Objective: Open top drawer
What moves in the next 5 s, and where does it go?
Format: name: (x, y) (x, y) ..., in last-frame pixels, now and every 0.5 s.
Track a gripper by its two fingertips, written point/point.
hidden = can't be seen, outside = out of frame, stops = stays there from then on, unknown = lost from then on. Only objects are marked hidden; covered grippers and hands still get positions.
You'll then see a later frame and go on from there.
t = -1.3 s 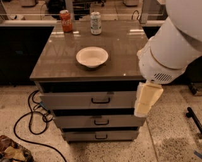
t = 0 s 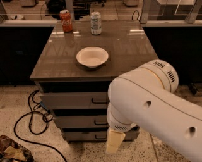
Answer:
white robot gripper with yellow fingers: (110, 153)/(111, 98) (109, 150)/(110, 98) (108, 148)/(110, 98) (114, 145)/(115, 97) (121, 141)/(121, 95) (124, 136)/(124, 93) (121, 129)/(122, 89) (121, 125)/(122, 86) (121, 124)/(122, 86) (121, 122)/(122, 88) (121, 113)/(121, 95)

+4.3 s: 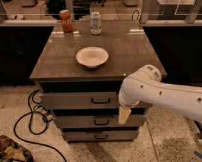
gray drawer with black handle: (99, 97) (99, 97) (99, 98) (99, 99) (99, 100) (99, 100) (99, 102) (99, 104) (99, 105) (99, 108) (99, 109)
white robot gripper with yellow fingers: (121, 123)/(122, 87) (121, 116)/(121, 92) (121, 109)/(121, 97) (121, 105)/(121, 99) (121, 105)/(121, 100) (120, 106)/(121, 101) (119, 109)/(119, 104) (119, 112)/(120, 106) (118, 115)/(118, 109) (118, 118)/(118, 113) (118, 120)/(118, 114)

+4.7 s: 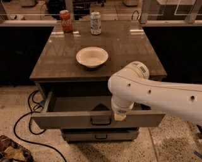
white robot gripper with yellow fingers: (118, 120)/(118, 114) (118, 120)/(118, 114) (118, 120)/(118, 114) (118, 131)/(119, 103) (119, 135)/(119, 97) (121, 133)/(120, 91) (122, 132)/(121, 86) (122, 124)/(121, 93) (122, 115)/(121, 101) (123, 107)/(123, 104) (126, 101)/(126, 99)

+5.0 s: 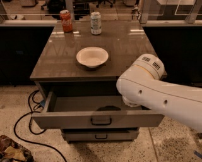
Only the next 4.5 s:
gray drawer with black handle: (99, 109) (99, 109) (99, 109) (99, 109) (99, 109) (99, 112) (99, 115) (99, 119) (99, 123) (99, 128)
white robot gripper with yellow fingers: (126, 101)/(126, 99) (127, 99)/(127, 97) (127, 97)/(127, 95) (124, 101)/(124, 99) (122, 107)/(122, 105) (121, 115)/(121, 113) (120, 122)/(120, 119) (119, 127)/(119, 120) (120, 133)/(120, 115) (121, 140)/(120, 109)

